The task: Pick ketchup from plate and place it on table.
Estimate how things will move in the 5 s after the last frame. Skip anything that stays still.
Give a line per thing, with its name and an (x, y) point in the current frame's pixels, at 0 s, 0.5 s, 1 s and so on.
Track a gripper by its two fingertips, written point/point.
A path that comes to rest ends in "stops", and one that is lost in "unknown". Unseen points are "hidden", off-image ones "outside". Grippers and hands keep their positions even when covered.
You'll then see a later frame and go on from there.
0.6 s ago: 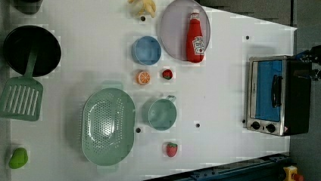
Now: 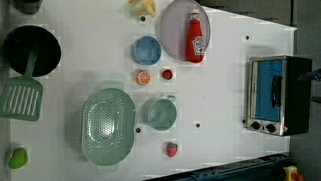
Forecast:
red plush ketchup bottle: (195, 39) (195, 39) (195, 39) (195, 39) (195, 39) (195, 39) (195, 39) (196, 36) (198, 38) (233, 24) (236, 50)
robot gripper: (298, 79)/(315, 91) (268, 71)/(285, 82) (238, 64)/(255, 72) (213, 55)/(230, 62) (201, 42)/(218, 48) (192, 38)/(208, 42) (186, 41)/(201, 44) (186, 39)/(197, 42) (187, 42)/(199, 44) (221, 27)/(234, 31) (223, 53)/(236, 56)

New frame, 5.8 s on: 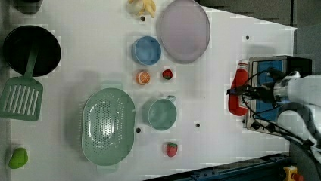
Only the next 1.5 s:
red plush ketchup bottle: (239, 90) (223, 93) (209, 99) (209, 99)
robot gripper: (227, 92)/(239, 94) (211, 95)/(224, 97) (212, 92)/(227, 99) (249, 74)/(266, 87)

